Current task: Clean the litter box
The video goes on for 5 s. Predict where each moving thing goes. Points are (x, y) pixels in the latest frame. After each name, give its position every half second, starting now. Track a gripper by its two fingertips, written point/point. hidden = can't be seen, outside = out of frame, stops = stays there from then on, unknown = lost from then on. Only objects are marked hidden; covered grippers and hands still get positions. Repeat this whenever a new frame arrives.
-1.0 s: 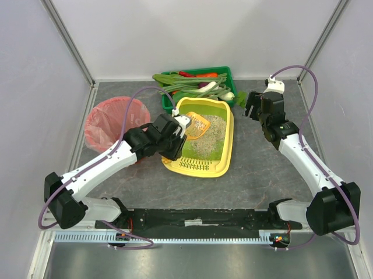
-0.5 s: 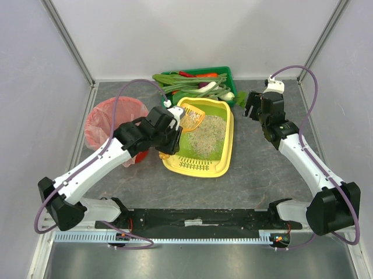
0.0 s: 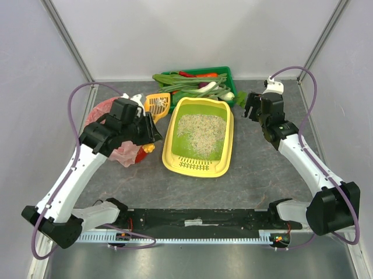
orange litter scoop: (155, 121) (145, 118) (136, 118) (132, 125) (132, 129) (126, 122) (124, 117) (123, 117) (126, 118) (151, 120) (176, 116)
robot's left gripper: (156, 139)/(162, 138) (146, 135)/(149, 131) (147, 132)/(149, 128) (143, 130)/(143, 125) (145, 135)/(143, 129) (140, 123)/(137, 117) (138, 117)/(135, 112) (140, 127)/(141, 121) (132, 141)/(138, 139) (144, 139)/(150, 140) (166, 133)/(172, 135)

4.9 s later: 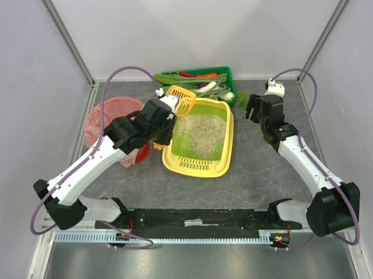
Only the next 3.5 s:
orange litter scoop: (175, 116) (187, 122) (201, 132) (202, 133) stops
robot's left gripper: (165, 134)/(171, 136) (178, 147)/(183, 150) (194, 148)/(199, 150) (192, 147)/(197, 148) (193, 150)/(197, 151) (190, 148)/(203, 151) (192, 126)/(208, 131) (165, 87)/(183, 87)
robot's right gripper: (248, 108)/(264, 112) (248, 109)/(264, 112) (245, 110)/(262, 113) (245, 111)/(261, 113) (247, 108)/(264, 111) (248, 108)/(265, 111) (249, 108)/(266, 111) (254, 100)/(271, 103)

